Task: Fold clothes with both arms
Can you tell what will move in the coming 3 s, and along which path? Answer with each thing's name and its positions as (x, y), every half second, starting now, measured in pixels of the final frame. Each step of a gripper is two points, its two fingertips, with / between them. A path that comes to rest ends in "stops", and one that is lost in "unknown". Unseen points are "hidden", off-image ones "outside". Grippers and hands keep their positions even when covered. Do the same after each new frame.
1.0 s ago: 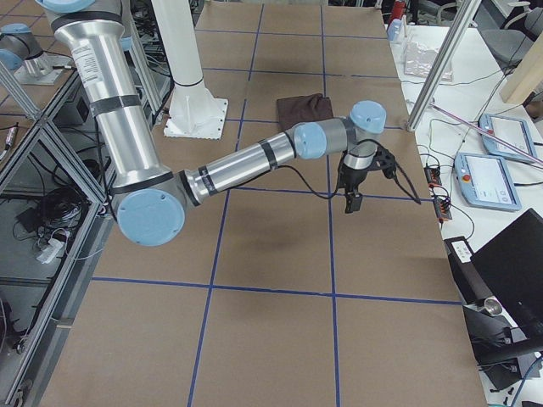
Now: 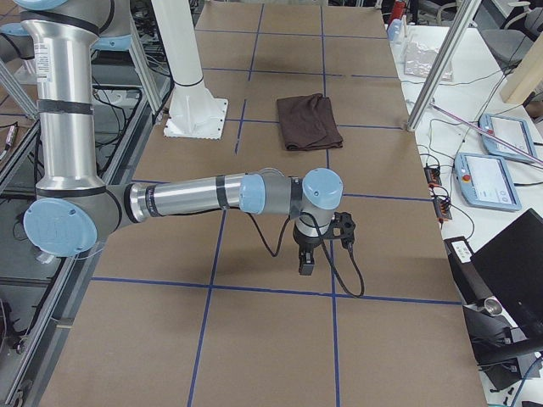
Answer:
robot's right gripper: (302, 241)/(303, 270) (295, 248)/(295, 278) (296, 251)/(295, 281) (300, 251)/(299, 281) stops

